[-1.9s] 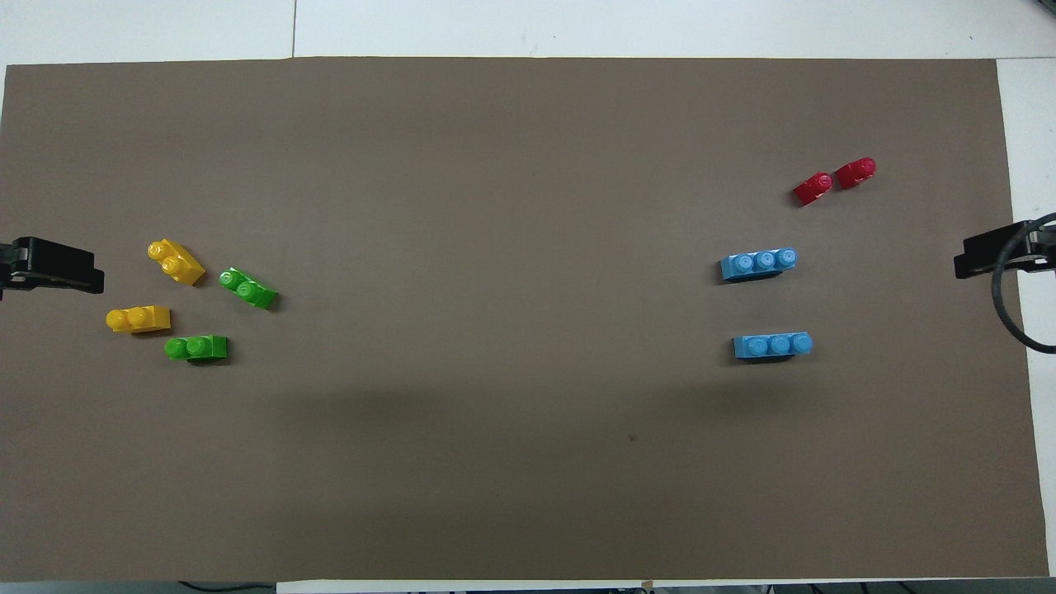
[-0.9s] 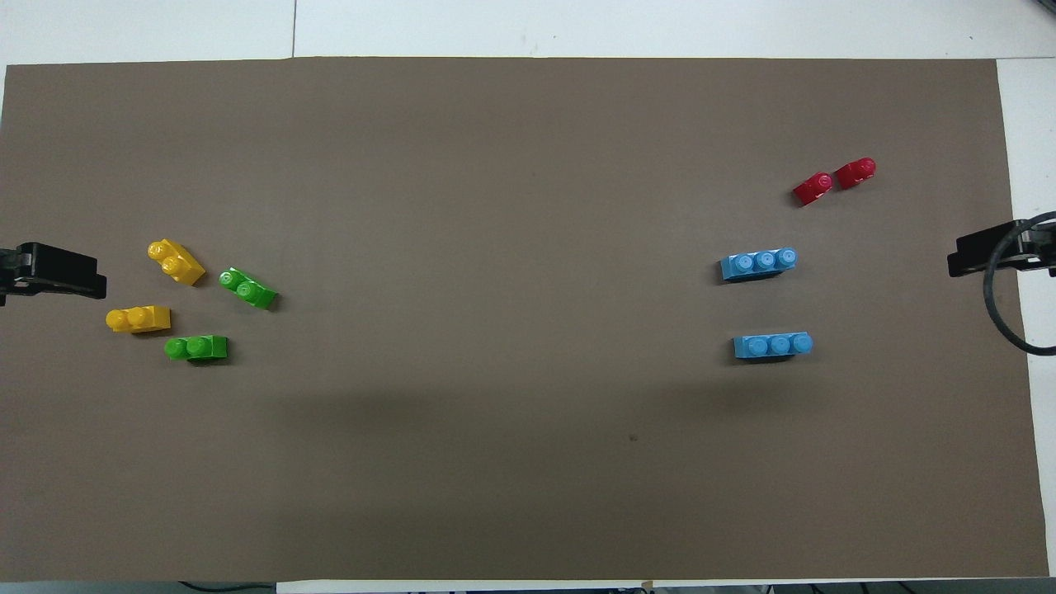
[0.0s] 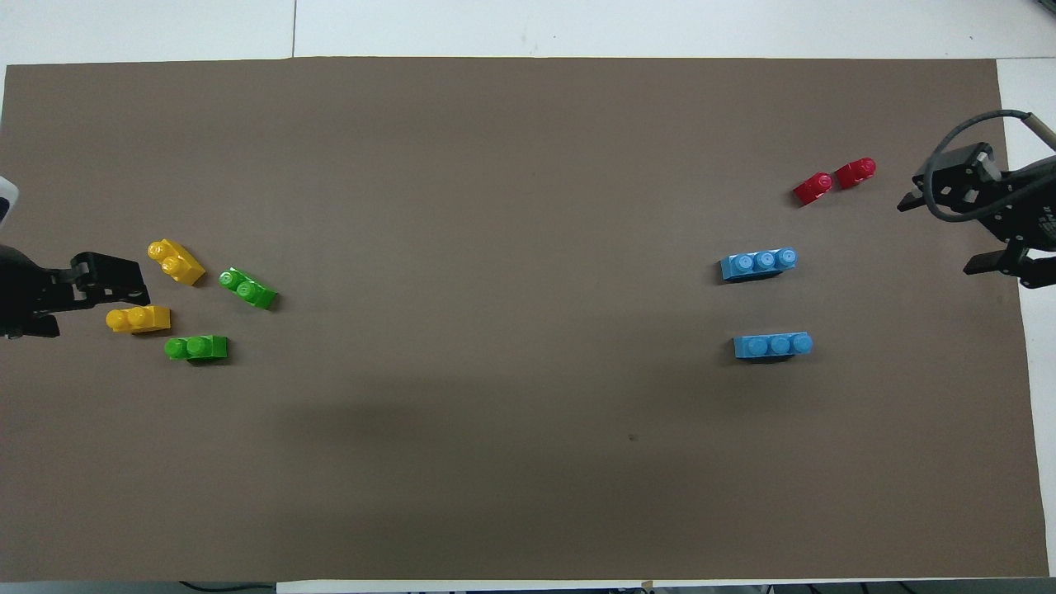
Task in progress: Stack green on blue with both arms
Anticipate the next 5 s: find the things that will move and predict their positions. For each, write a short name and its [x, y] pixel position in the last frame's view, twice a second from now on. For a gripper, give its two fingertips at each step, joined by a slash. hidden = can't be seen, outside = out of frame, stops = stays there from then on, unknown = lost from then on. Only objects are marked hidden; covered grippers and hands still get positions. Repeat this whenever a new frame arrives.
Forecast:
green brick: [248, 289] [248, 289] [248, 289] [248, 289] [248, 289] [248, 289] [248, 289] [247, 292] [245, 288] [244, 255] [249, 233]
robot's left gripper: [140, 294]/[55, 325] [192, 285]/[143, 347] [231, 266]/[197, 323] [240, 266]/[209, 320] [252, 263]/[224, 316] [257, 262]/[230, 311] [249, 264]/[224, 311] [246, 277]/[235, 299] [243, 272]/[233, 290] [232, 237]/[224, 257] [249, 221]/[244, 245]
robot's right gripper: [968, 263]/[906, 204] [902, 283]/[863, 218] [858, 268]/[838, 202] [839, 266]/[824, 203] [815, 280]/[804, 220] [797, 295]/[786, 237] [789, 294]/[779, 238] [779, 292]/[768, 236] [775, 293]/[761, 239] [781, 292]/[767, 238] [773, 284]/[764, 250]

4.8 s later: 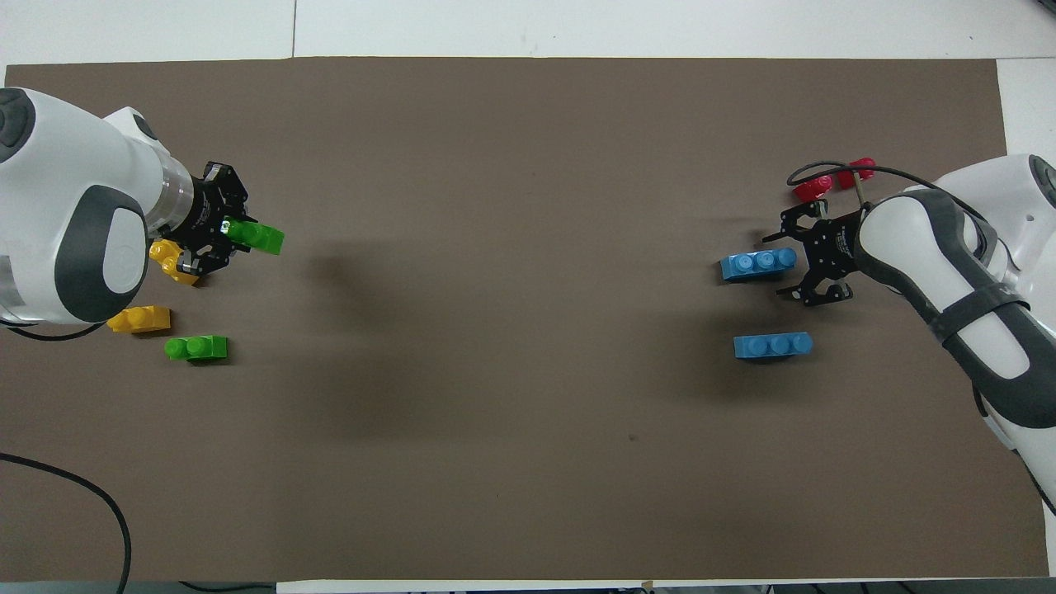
green brick: [252, 236] [242, 229] [240, 229] [236, 230] [245, 234] [292, 244] [345, 260] [396, 284] [440, 308] [479, 321] [490, 317]
blue brick: [757, 264] [760, 273] [701, 243] [595, 269] [511, 298] [509, 302] [508, 306] stops
robot's left gripper: [249, 223]/[243, 245] [235, 216]/[231, 241] [233, 217]/[229, 243] [232, 218]/[228, 244] [231, 222]/[228, 249] [283, 231]/[282, 258] [334, 245]/[333, 272] [399, 280]/[399, 306] [439, 299]/[440, 324] [478, 316]/[478, 339] [478, 306]/[480, 328]
robot's right gripper: [780, 289]/[767, 242] [769, 278]/[763, 258] [723, 249]/[719, 226] [578, 278]/[576, 255] [526, 312]/[527, 290] [518, 319]/[519, 297] stops

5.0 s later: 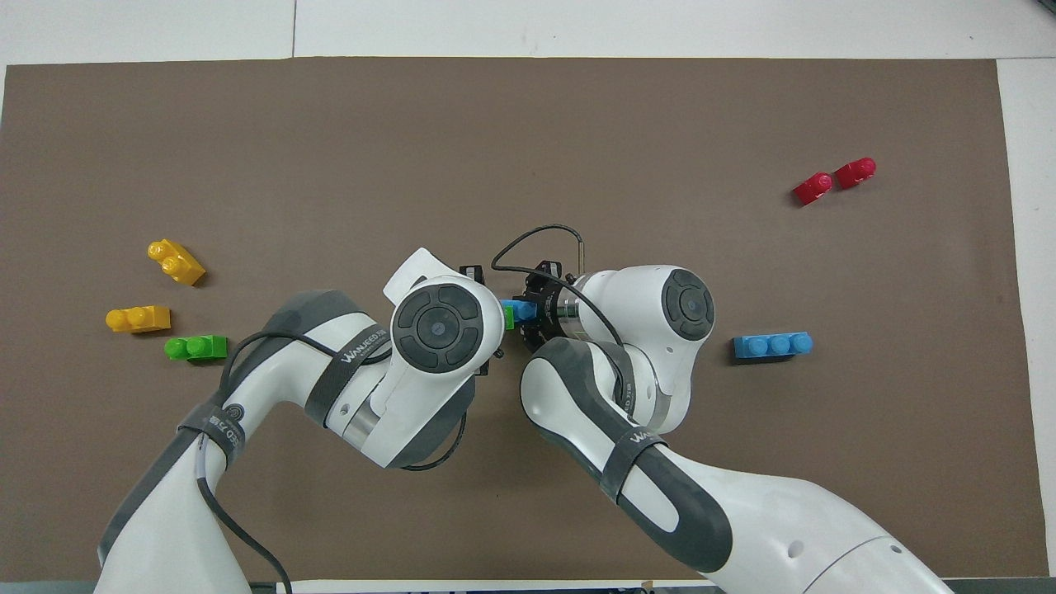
robot's left gripper: [478, 305]/[479, 328] [479, 302]/[481, 324] [481, 299]/[482, 320] [479, 294]/[481, 325] [451, 274]/[452, 337] [384, 253]/[375, 322] [266, 236]/[234, 307] [181, 250]/[115, 300] [161, 275]/[79, 306] [110, 281]/[18, 295] [110, 283]/[20, 289]
robot's right gripper: [517, 322]/[518, 300] [517, 322]/[518, 300] [518, 322]/[518, 301] [518, 322]/[518, 301] [527, 344]/[528, 290] [547, 335]/[548, 279] [634, 306]/[631, 249] [745, 278]/[716, 221] [861, 268]/[797, 232] [960, 294]/[875, 279] [1019, 308]/[923, 300]

